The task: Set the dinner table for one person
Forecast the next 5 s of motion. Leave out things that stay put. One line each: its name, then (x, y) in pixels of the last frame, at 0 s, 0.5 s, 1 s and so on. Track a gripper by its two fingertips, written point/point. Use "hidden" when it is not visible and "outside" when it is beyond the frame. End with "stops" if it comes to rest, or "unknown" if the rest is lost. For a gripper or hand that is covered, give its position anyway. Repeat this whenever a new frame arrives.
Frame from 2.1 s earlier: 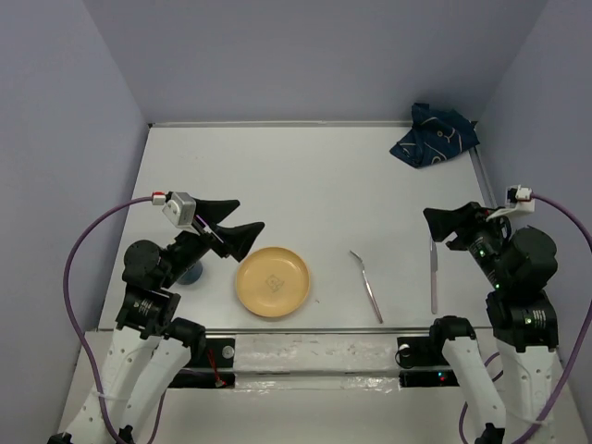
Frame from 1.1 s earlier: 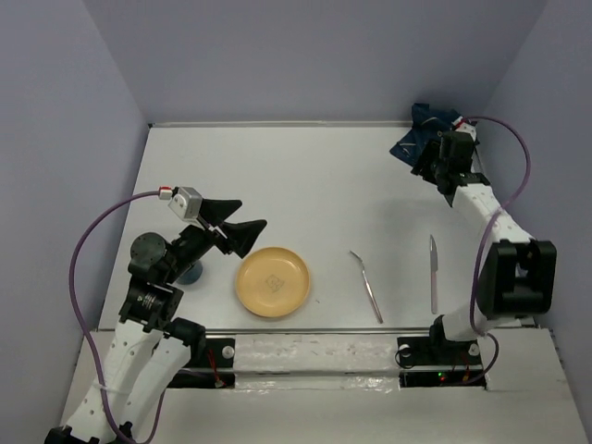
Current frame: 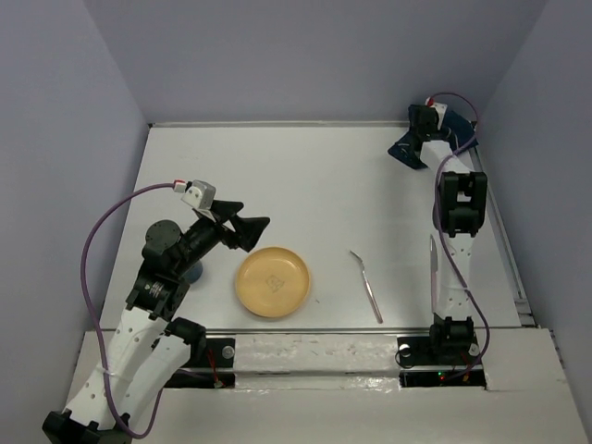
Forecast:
dark blue cloth placemat: (432, 139) (372, 161) (305, 183) (301, 184) (301, 184) (301, 184) (302, 184) (321, 177) (342, 167) (337, 165) (337, 165)
robot's left gripper: (244, 203)/(268, 217) (231, 199)/(258, 208) (227, 198)/(254, 198) (265, 215)/(280, 212) (262, 211)/(281, 205) (249, 227)/(266, 221) (257, 217)/(258, 217) (251, 201)/(251, 201) (264, 190)/(264, 190) (314, 193)/(335, 201) (333, 208)/(358, 221)
robot's right gripper: (424, 150)/(424, 150) (389, 73)/(389, 73) (362, 161)/(381, 169) (353, 181)/(353, 181) (313, 203)/(336, 204) (325, 207)/(328, 208) (329, 197)/(329, 197) (327, 147)/(327, 147) (345, 98)/(345, 98) (339, 112)/(339, 112) (339, 113)/(339, 113)

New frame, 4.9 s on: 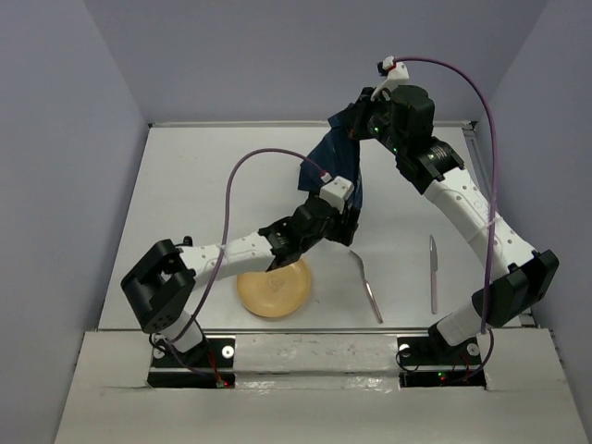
dark blue cloth placemat: (337, 165) (338, 165) (352, 166) (342, 157) (312, 184) (311, 188) (312, 189) stops
robot's left gripper: (332, 210)/(357, 223) (338, 215)/(338, 215) (306, 178)/(306, 178) (281, 179)/(281, 179) (250, 174)/(250, 174) (249, 207)/(249, 207) (243, 212)/(244, 212) (225, 211)/(247, 199) (236, 205)/(260, 197) (200, 172)/(231, 176) (204, 187)/(237, 192)
robot's right gripper: (339, 113)/(339, 113) (341, 113)/(341, 113) (370, 86)/(370, 86) (339, 74)/(366, 72) (361, 171)/(375, 174) (364, 211)/(371, 212) (381, 203)/(381, 203) (380, 200)/(394, 203) (364, 200)/(370, 200) (272, 209)/(272, 209) (266, 227)/(266, 227)

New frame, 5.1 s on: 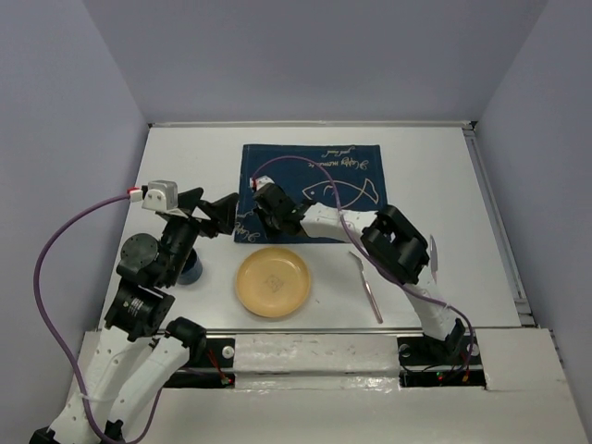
yellow plate: (273, 281) (273, 281) (273, 281) (278, 270) (310, 191) (316, 185) (312, 196) (310, 195) stops
robot's left gripper: (203, 187)/(236, 192) (201, 188)/(234, 192) (202, 188)/(235, 193) (204, 189)/(237, 194) (199, 189)/(232, 194) (198, 189)/(232, 194) (199, 189)/(232, 194) (200, 189)/(233, 194) (199, 189)/(232, 194) (162, 191)/(197, 187) (154, 188)/(188, 183)
robot's right gripper: (267, 230)/(267, 230) (265, 229)/(268, 228) (291, 250)/(304, 244) (306, 276)/(306, 276) (342, 184)/(342, 184) (347, 188)/(347, 188) (344, 195)/(344, 195) (338, 194)/(338, 194) (327, 186)/(346, 188) (213, 237)/(233, 225) (185, 257)/(204, 244)

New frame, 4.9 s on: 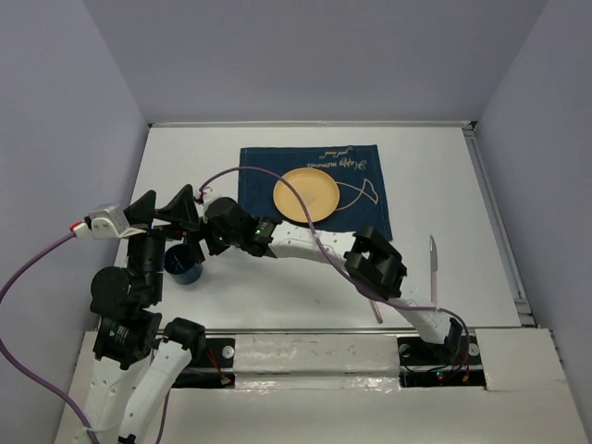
dark blue mug: (184, 264) (185, 271) (296, 158) (353, 142) (362, 142) (364, 145) (364, 150) stops
pink-handled fork: (367, 286) (367, 286) (367, 286) (367, 286) (367, 286) (367, 286) (367, 286) (367, 286) (363, 280) (347, 262) (328, 246)
robot's left gripper: (153, 189)/(188, 183) (153, 188)/(188, 183) (178, 190)/(211, 192) (202, 192)/(233, 199) (204, 191)/(236, 199) (204, 191)/(236, 198) (201, 190)/(233, 197) (204, 194)/(235, 203) (251, 219)/(273, 229) (300, 270)/(315, 279) (322, 263)/(339, 270)
robot's right gripper: (187, 255)/(208, 241) (197, 255)/(197, 255) (300, 157)/(300, 157) (372, 136)/(372, 136) (379, 143)/(379, 143) (379, 147)/(379, 148) (374, 143)/(394, 147) (355, 271)/(372, 271) (363, 274)/(363, 274) (341, 248)/(341, 248) (324, 236)/(324, 236)

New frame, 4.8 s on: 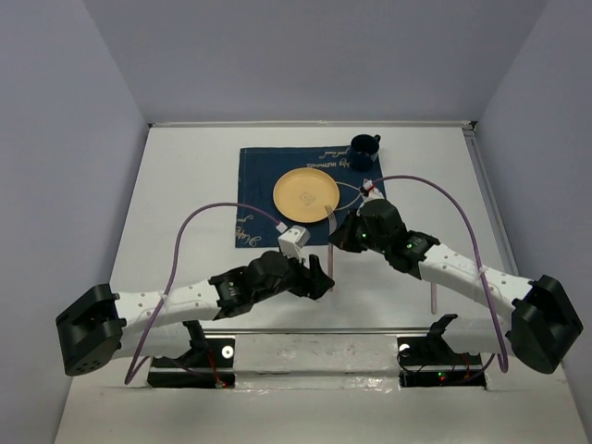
pink-handled fork: (330, 248) (324, 244) (288, 215) (265, 200) (263, 195) (260, 195) (259, 200) stops
robot's left gripper: (315, 272)/(334, 280) (326, 261)/(329, 262) (286, 231)/(289, 231) (266, 212)/(270, 212) (263, 206)/(266, 206) (259, 207)/(262, 207) (255, 210)/(267, 210) (247, 181)/(278, 180) (228, 197)/(258, 207) (234, 228)/(259, 249) (229, 233)/(252, 258)
robot's right gripper: (329, 238)/(329, 238) (322, 236)/(322, 236) (329, 227)/(341, 228) (345, 241)/(358, 240) (347, 245)/(359, 245) (348, 246)/(360, 245) (352, 249)/(364, 248) (359, 247)/(371, 248) (388, 256)/(406, 263) (413, 264)/(435, 278) (427, 272)/(443, 282)

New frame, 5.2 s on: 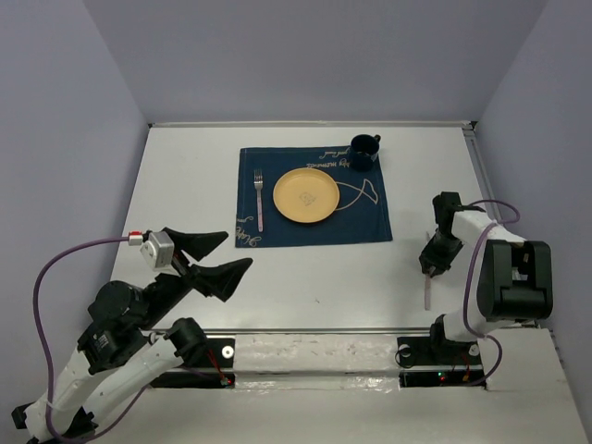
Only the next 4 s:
pink-handled knife: (427, 270) (432, 254) (400, 196) (363, 193) (349, 192) stops
robot's left gripper: (228, 233)/(251, 257) (233, 228)/(258, 249) (228, 218)/(259, 227) (208, 213)/(241, 215) (208, 212)/(240, 213) (209, 212)/(242, 213) (207, 211)/(240, 212) (208, 205)/(240, 209) (199, 198)/(231, 205)
robot's right gripper: (426, 271)/(432, 275) (428, 260)/(429, 261) (391, 174)/(393, 174) (357, 190)/(359, 189) (347, 191)/(348, 191) (349, 194)/(352, 194) (344, 191)/(354, 192) (364, 180)/(388, 179) (413, 217)/(440, 218)

